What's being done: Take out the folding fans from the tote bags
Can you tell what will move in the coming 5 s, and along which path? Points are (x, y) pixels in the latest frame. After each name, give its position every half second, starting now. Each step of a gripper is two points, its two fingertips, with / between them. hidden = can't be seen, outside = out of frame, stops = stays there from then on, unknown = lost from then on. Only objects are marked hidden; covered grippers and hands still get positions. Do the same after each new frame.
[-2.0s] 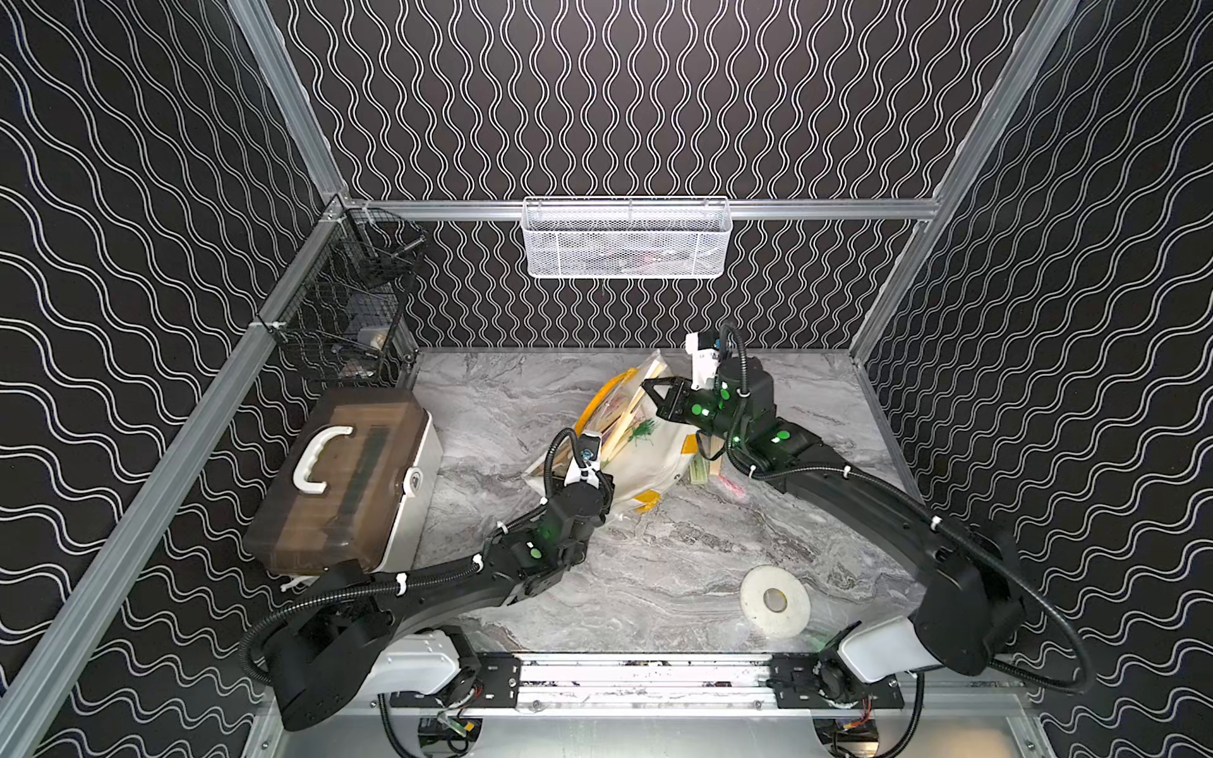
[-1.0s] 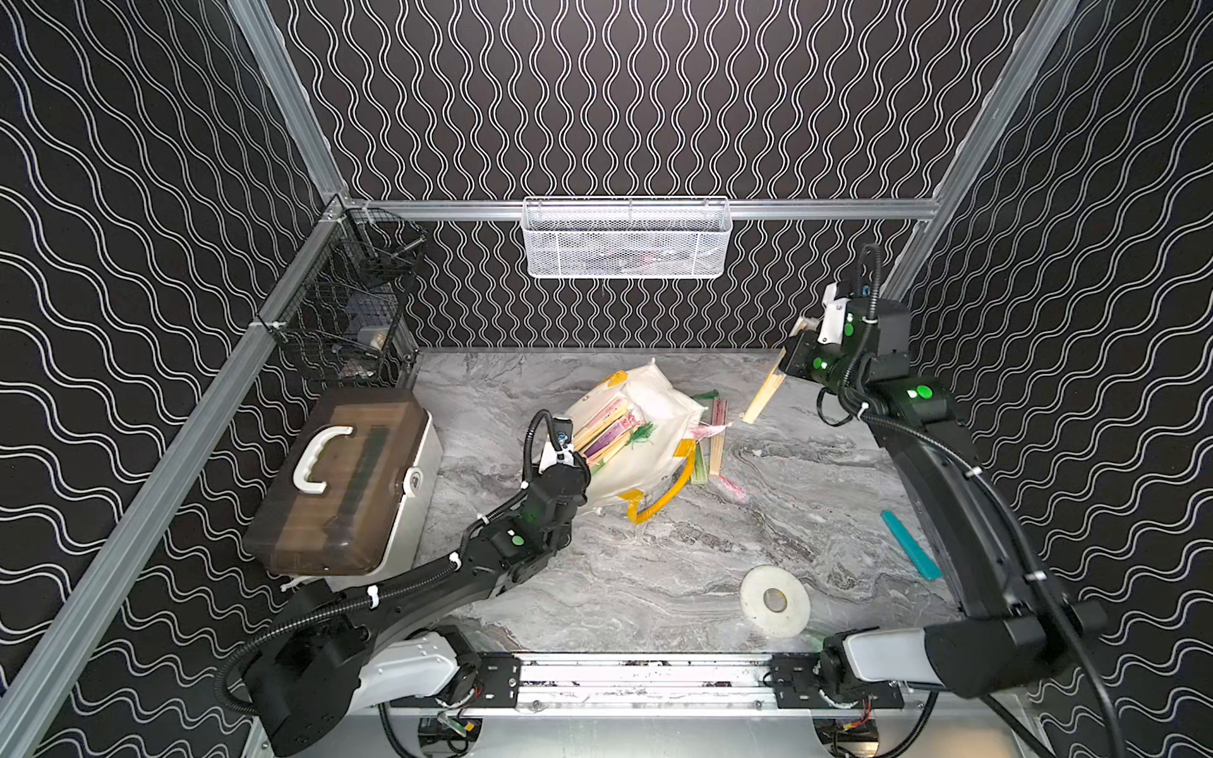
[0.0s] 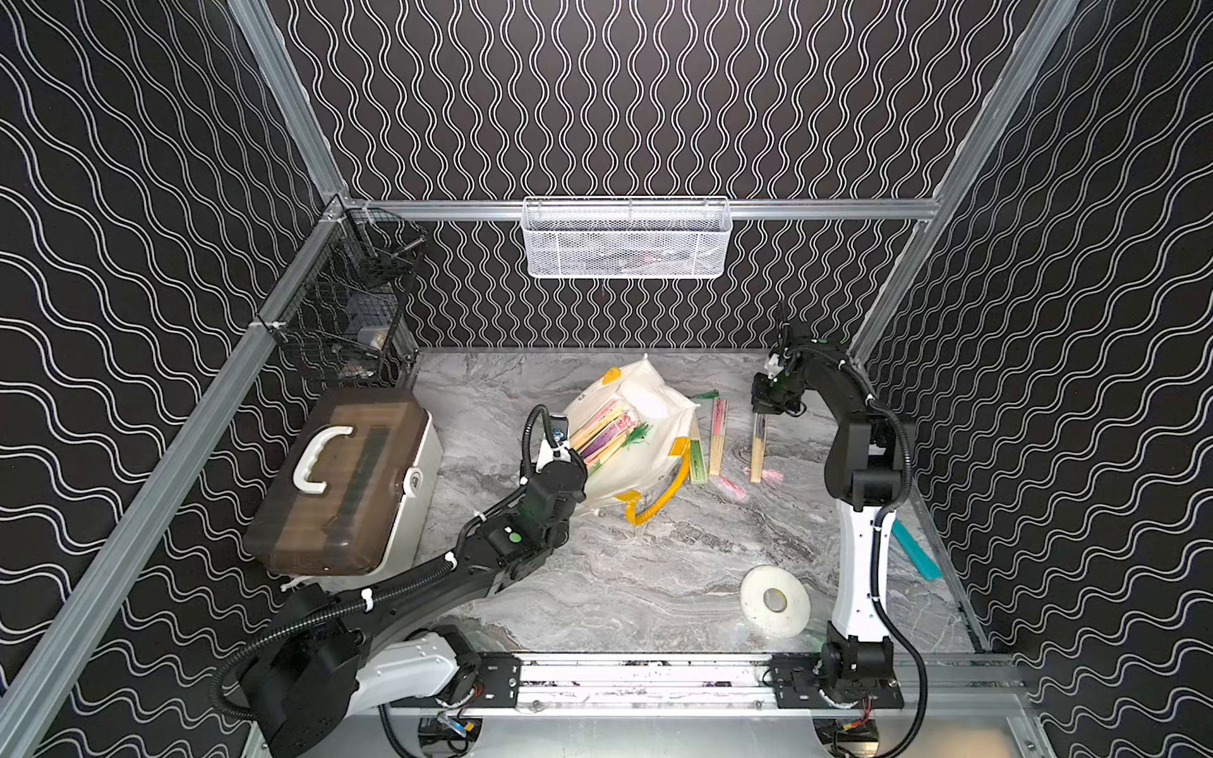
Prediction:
white tote bag with yellow handles: (629, 434) (629, 434) (630, 434) (631, 434) (631, 435) (631, 438) (623, 454) (613, 465) (610, 466) (609, 466) (586, 449)
robot's left gripper: (554, 439)/(558, 440) (556, 439)/(560, 440) (556, 440)/(561, 440) (556, 439)/(561, 440) (561, 443)/(565, 443) (568, 442)/(572, 443) (571, 433)/(575, 434) (532, 428)/(585, 435) (537, 399)/(582, 410) (559, 410)/(580, 415) (553, 384)/(557, 385)
robot's right gripper: (754, 410)/(757, 411) (749, 417)/(769, 423) (747, 428)/(765, 433) (747, 425)/(767, 430) (748, 399)/(770, 406) (650, 410)/(665, 413) (634, 408)/(650, 411) (627, 420)/(643, 421) stops

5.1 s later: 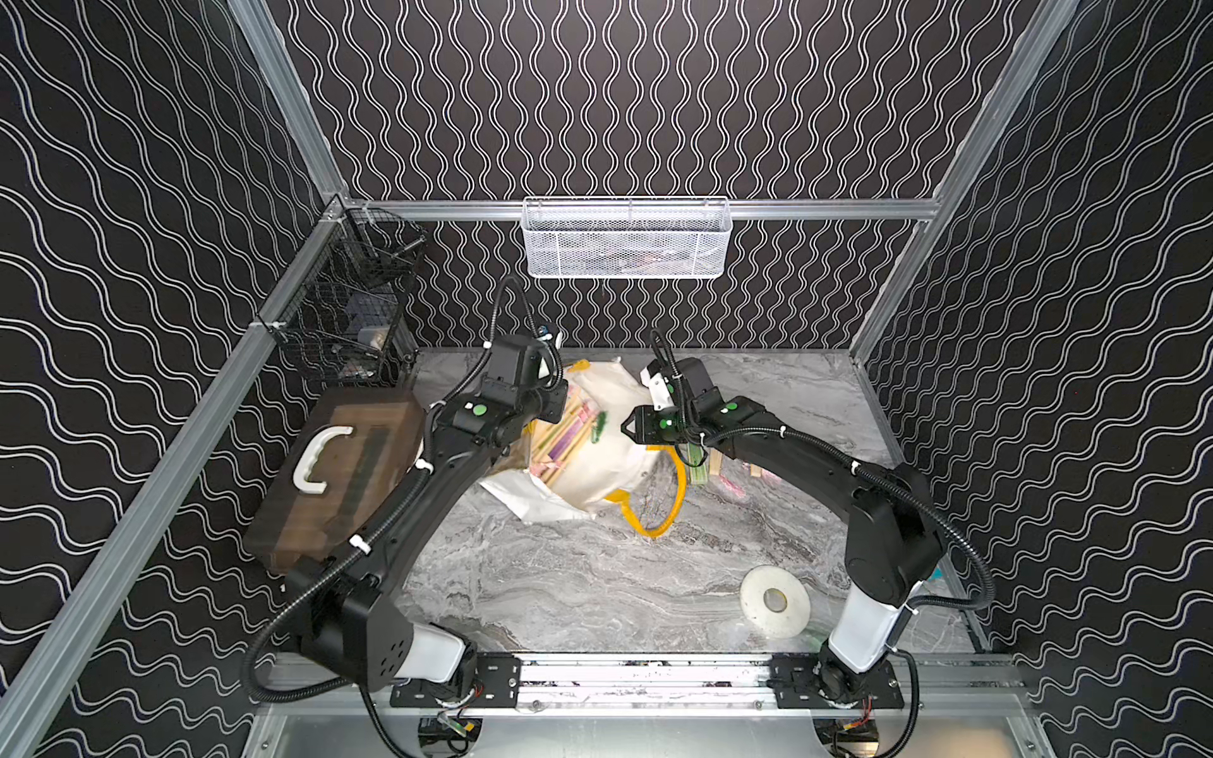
white tote bag with yellow handles: (582, 445) (565, 457) (561, 457) (567, 466) (584, 487) (584, 485) (587, 484) (584, 478) stops
robot's left gripper: (550, 382)/(554, 384) (554, 426)/(558, 427) (555, 420)/(559, 421) (557, 417)/(561, 417) (562, 434)/(566, 434) (566, 438)/(570, 438) (573, 438)/(577, 438) (574, 439)/(578, 439) (569, 443)/(572, 443) (542, 431)/(546, 430) (529, 428)/(533, 427)
robot's right gripper: (621, 429)/(637, 429) (619, 447)/(633, 447) (571, 468)/(581, 469) (547, 470)/(558, 472) (564, 471)/(574, 475) (557, 461)/(565, 466) (559, 467)/(565, 470) (552, 456)/(558, 460) (556, 456)/(558, 458) (569, 466)/(571, 467) (582, 447)/(584, 448)

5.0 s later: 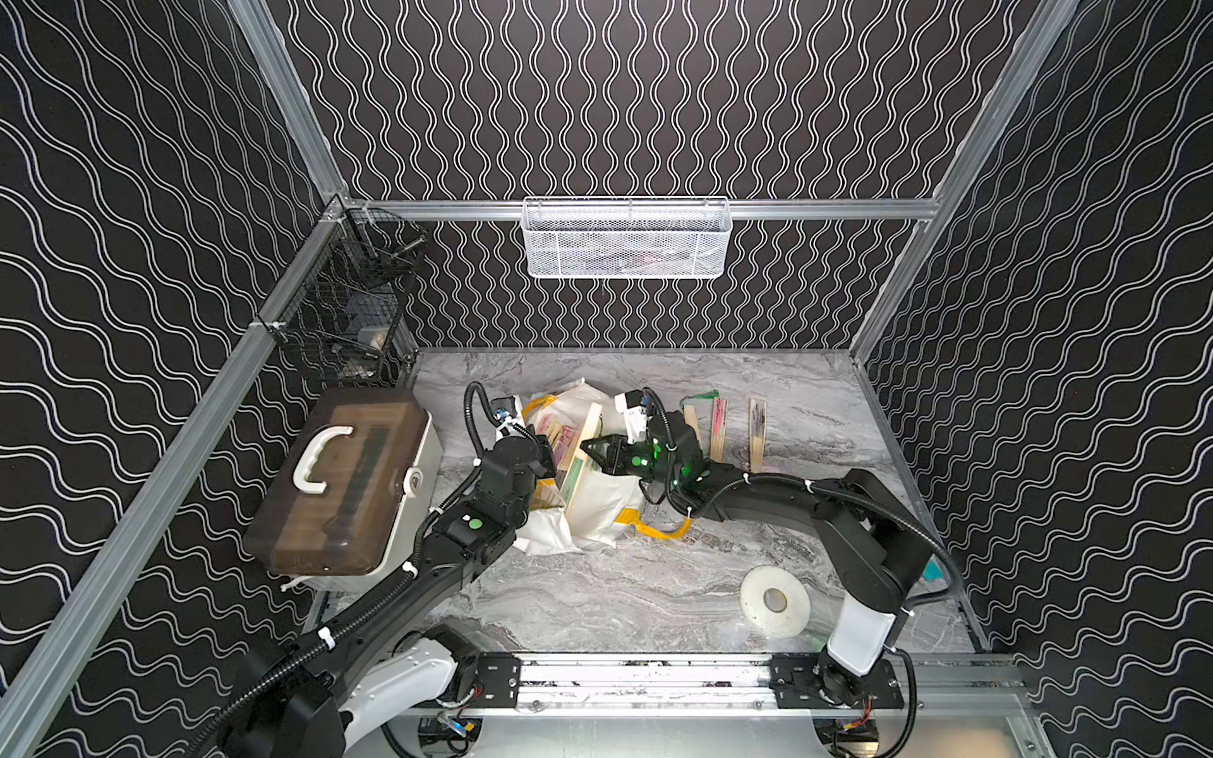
white tote bag with yellow handles: (580, 472) (576, 470) (569, 471) (561, 472) (555, 475) (554, 483) (558, 489) stops
green folding fan: (580, 455) (605, 425) (655, 387) (696, 385) (679, 418) (655, 433) (654, 451) (652, 453) (652, 453) (652, 453) hidden
robot's left gripper: (528, 428)/(532, 427) (525, 427)/(529, 426) (504, 434)/(509, 434) (498, 431)/(502, 431) (488, 420)/(493, 420) (496, 419)/(501, 419) (506, 419)/(511, 418) (515, 418)/(520, 418) (522, 418)/(526, 417) (531, 426)/(535, 426) (539, 429)/(544, 429)
robot's right gripper: (583, 445)/(585, 445) (597, 422)/(600, 422) (671, 361)/(674, 361) (703, 370)/(706, 371) (677, 407)/(680, 408) (652, 421)/(654, 422) (650, 441)/(652, 442) (657, 423)/(674, 425) (657, 419)/(675, 422) (647, 393)/(664, 397) (668, 401)/(685, 404)

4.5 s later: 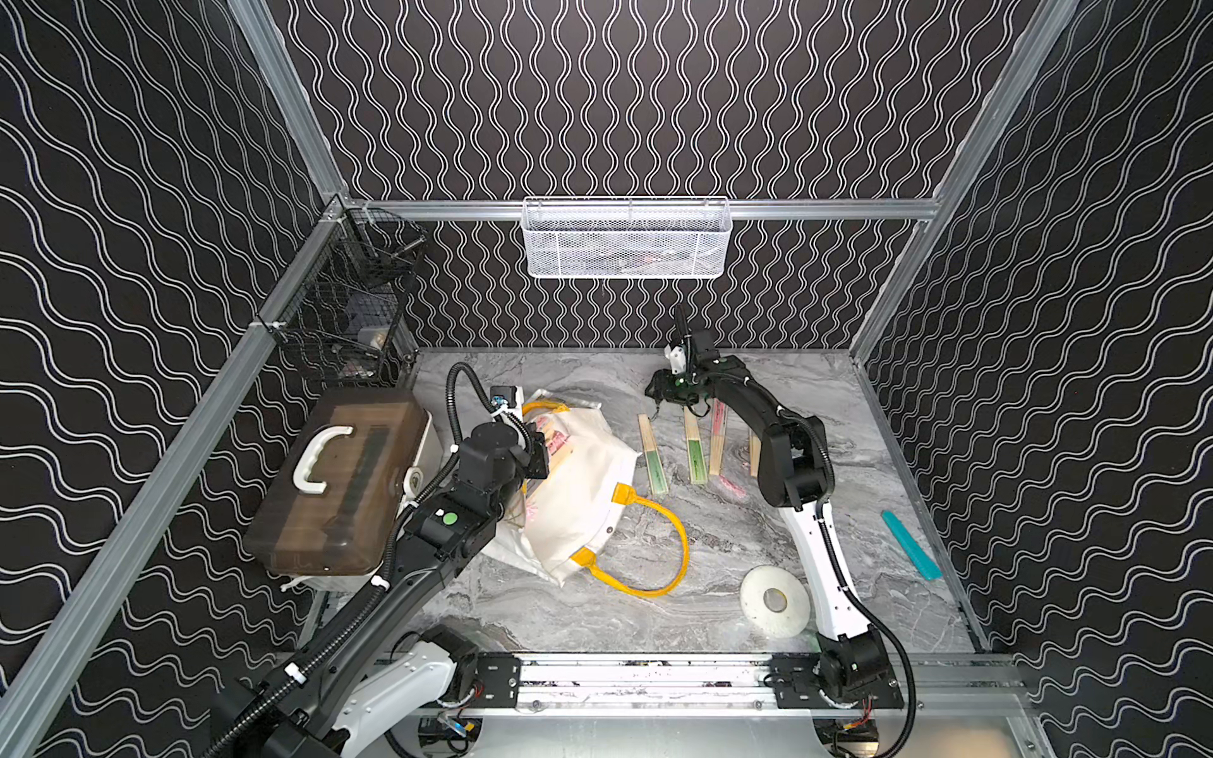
robot's right gripper: (647, 393)/(664, 397) (668, 401)/(685, 404) (632, 433)/(644, 434) (570, 490)/(580, 489) (545, 494)/(558, 496) (547, 478)/(557, 483) (552, 476)/(559, 480) (554, 473)/(556, 475) (558, 471)/(560, 471) (570, 474)/(573, 474) (576, 474)/(579, 474)

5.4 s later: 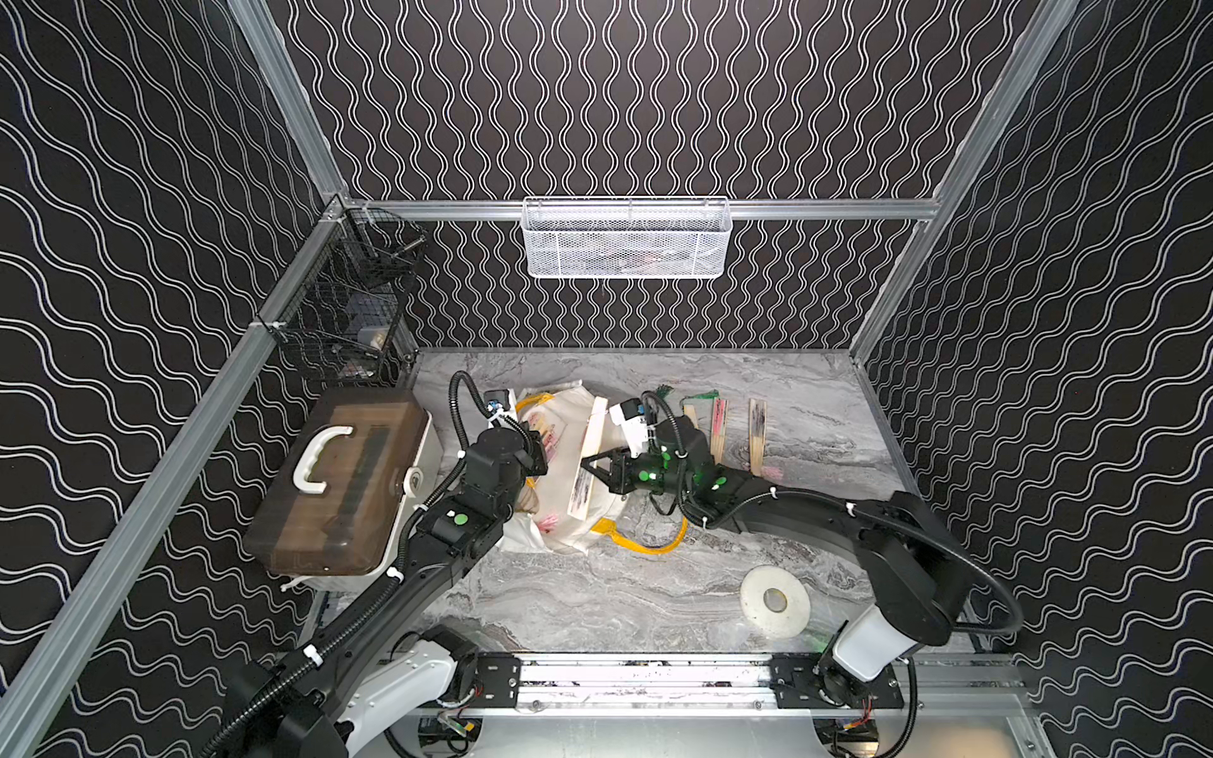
bamboo fan with white paper: (589, 457) (701, 375) (794, 388) (789, 406) (784, 424) (779, 442) stops
robot's right gripper: (584, 461)/(587, 460) (692, 380)/(694, 380) (788, 391)/(792, 393) (826, 407)/(828, 410) (812, 430)/(814, 432) (779, 438)/(785, 444) (793, 440)/(804, 447) (709, 421)/(721, 425) (617, 458)/(627, 459) (557, 499)/(568, 496) (529, 492)/(547, 491)

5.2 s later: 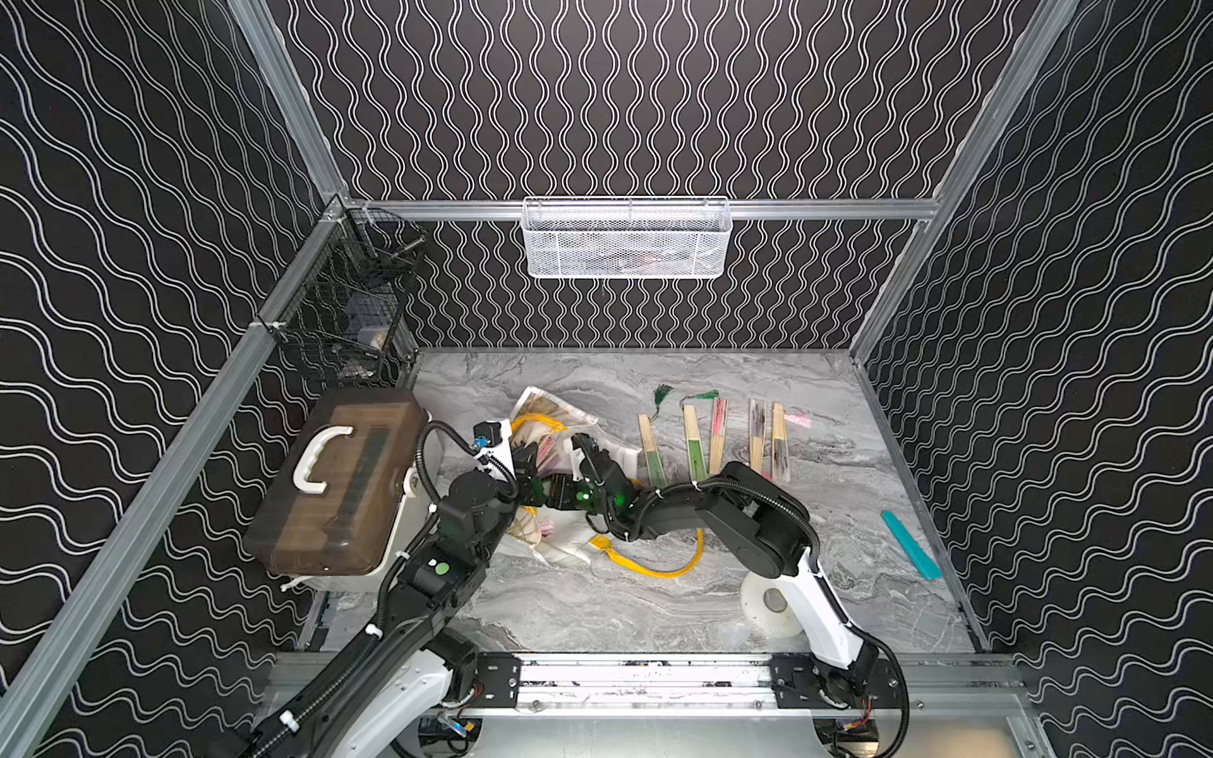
pink folding fan: hidden hidden hidden hidden hidden (555, 476) (554, 477) (569, 501) (595, 532) stops
purple folding fan: hidden hidden hidden hidden hidden hidden hidden (561, 459) (603, 434) (665, 419) (741, 443)
robot's left gripper: (532, 445)/(536, 445) (539, 464)/(543, 464) (544, 467)/(547, 468) (576, 460)/(579, 461) (558, 467)/(562, 468) (540, 457)/(544, 457) (527, 446)/(531, 446) (517, 445)/(521, 445) stops
robot's right gripper: (534, 485)/(551, 486) (543, 476)/(558, 481) (535, 467)/(545, 473) (535, 464)/(544, 472) (539, 469)/(545, 473) (551, 466)/(553, 467) (539, 465)/(542, 465) (560, 447)/(564, 446) (611, 413)/(614, 412) (679, 380)/(682, 379) (753, 428)/(757, 429)

